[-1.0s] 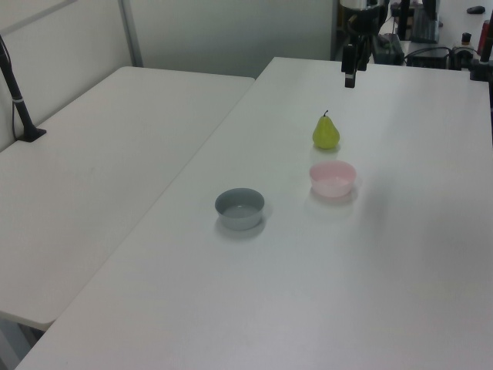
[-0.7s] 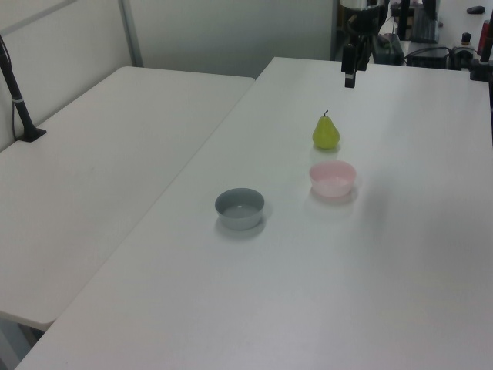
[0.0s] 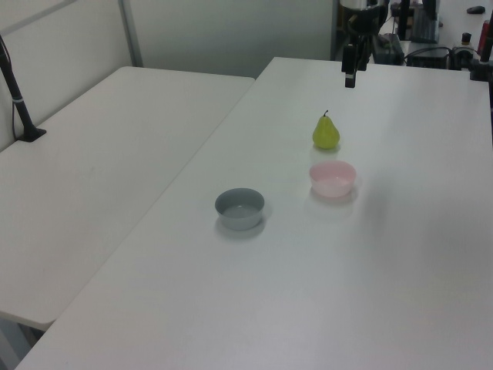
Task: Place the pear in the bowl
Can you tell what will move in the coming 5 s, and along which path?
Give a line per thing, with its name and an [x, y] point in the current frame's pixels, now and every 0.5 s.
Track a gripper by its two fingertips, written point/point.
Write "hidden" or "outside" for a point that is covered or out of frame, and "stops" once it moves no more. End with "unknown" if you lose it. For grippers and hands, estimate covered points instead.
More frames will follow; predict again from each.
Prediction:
green pear: [326, 134] [326, 134] [326, 134] [326, 134] [326, 134] [326, 134] [326, 134] [325, 133] [329, 118] [333, 101] [332, 99]
gripper: [361, 71]/[350, 87] [360, 71]/[351, 87] [355, 68]/[348, 83] [344, 86]/[338, 101] [339, 102]/[333, 119] [332, 120]/[327, 137] [331, 124]/[325, 141] [329, 128]/[325, 141] [330, 119]/[325, 132] [341, 81]/[337, 93] [334, 85]/[328, 98]

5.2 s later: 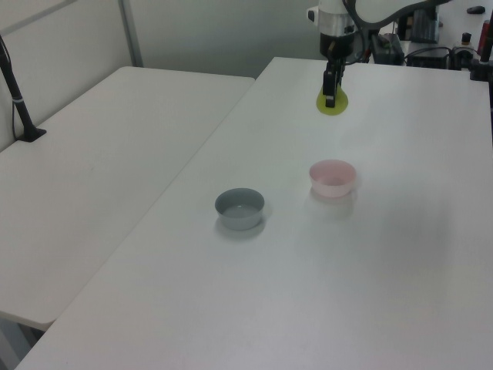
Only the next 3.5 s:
green pear: [332, 99] [339, 124] [341, 147] [336, 160] [335, 166] [337, 171] stops
gripper: [336, 94]/[331, 108] [349, 119]/[345, 134] [341, 142]/[338, 157] [339, 154]/[337, 170] [336, 155]/[332, 172] [334, 149]/[329, 169] [334, 137]/[329, 157] [351, 86]/[343, 104]

